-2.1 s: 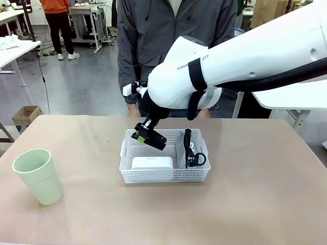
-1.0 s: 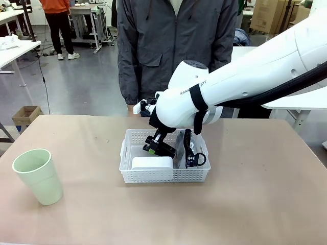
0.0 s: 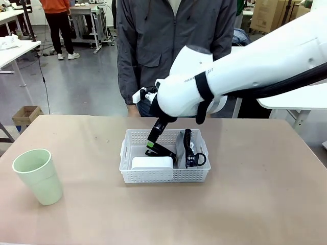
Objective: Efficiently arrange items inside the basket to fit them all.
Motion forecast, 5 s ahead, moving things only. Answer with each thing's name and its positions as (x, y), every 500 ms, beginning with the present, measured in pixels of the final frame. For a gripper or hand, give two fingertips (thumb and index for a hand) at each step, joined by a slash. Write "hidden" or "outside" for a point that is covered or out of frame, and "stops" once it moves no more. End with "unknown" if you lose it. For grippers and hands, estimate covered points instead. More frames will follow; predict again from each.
black stapler: (161, 152) (161, 152) (161, 152) (161, 152) (155, 156) (154, 158) stops
hand on the left: (140, 120)/(137, 128) (144, 117)/(143, 124) (148, 114)/(149, 121) (152, 111)/(154, 118) (147, 129)/(141, 147) (141, 119)/(142, 129) (129, 119)/(128, 127) (119, 121)/(117, 128) (120, 121)/(117, 128) (124, 120)/(121, 128) (130, 119)/(127, 127)
hand on the right: (198, 121)/(200, 129) (188, 118)/(189, 127) (179, 114)/(179, 126) (169, 111)/(168, 124) (169, 132)/(171, 150) (171, 120)/(168, 136) (183, 119)/(183, 130) (188, 121)/(190, 129) (187, 121)/(189, 129) (187, 121)/(190, 129) (191, 121)/(193, 129)
robot's right gripper: (160, 131)/(150, 144) (207, 110)/(190, 113) (271, 121)/(254, 108) outside/(315, 123) outside stops

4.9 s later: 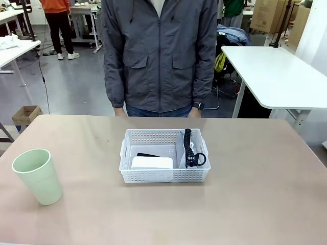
hand on the left: (127, 120)/(124, 128) (143, 119)/(139, 127) (148, 119)/(145, 127) (146, 119)/(143, 126) (144, 119)/(141, 126) (142, 119)/(139, 126) (142, 119)/(138, 127) stops
hand on the right: (188, 121)/(190, 129) (201, 121)/(203, 129) (207, 121)/(209, 129) (207, 122)/(208, 130) stops
robot's left gripper: outside outside/(8, 145) outside/(7, 145) outside/(9, 165) outside/(14, 187) (1, 224)/(28, 199) (3, 230)/(32, 205) (1, 230)/(29, 205) (10, 211)/(29, 188) (23, 205)/(39, 182) (34, 209)/(50, 187)

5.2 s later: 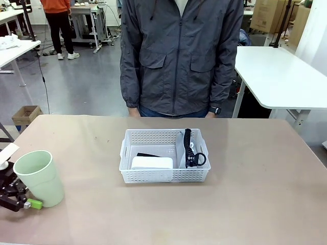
light green cup: (40, 178) (44, 175) (45, 175) (44, 174) (36, 158) (27, 137) (27, 135) (44, 133) (86, 133) (128, 134) (147, 134)
robot's left gripper: (40, 207)/(56, 186) (48, 195)/(62, 175) (50, 188)/(61, 173) (52, 186)/(61, 175) (43, 170)/(50, 161) (29, 140)/(43, 125) (32, 146)/(46, 132) (43, 139)/(54, 125) (99, 129)/(101, 115) (138, 142)/(137, 123) (151, 153)/(153, 135)

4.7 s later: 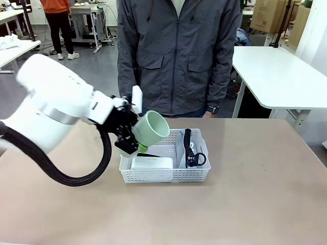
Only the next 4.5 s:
light green cup: (145, 134) (149, 134) (153, 135) (155, 139) (154, 144) stops
robot's left gripper: (146, 149)/(147, 130) (150, 150)/(152, 133) (153, 148)/(154, 132) (155, 151)/(156, 135) (155, 155)/(156, 137) (154, 153)/(155, 134) (154, 135)/(152, 118) (80, 107)/(85, 103) (17, 110)/(26, 120) (16, 107)/(25, 120)

